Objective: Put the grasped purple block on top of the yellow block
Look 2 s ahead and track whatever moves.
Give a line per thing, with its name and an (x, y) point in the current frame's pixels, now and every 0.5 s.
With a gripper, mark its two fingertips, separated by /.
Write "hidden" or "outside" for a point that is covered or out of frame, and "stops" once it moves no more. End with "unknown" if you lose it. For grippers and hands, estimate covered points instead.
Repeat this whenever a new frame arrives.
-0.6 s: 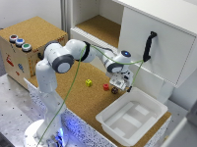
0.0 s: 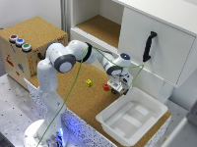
purple block: (115, 90) (114, 90) (114, 89) (113, 87) (108, 82)
gripper: (123, 90)/(114, 84) (121, 89)/(112, 83) (118, 88)/(114, 85) (118, 84)/(115, 82) (114, 79)/(110, 76)

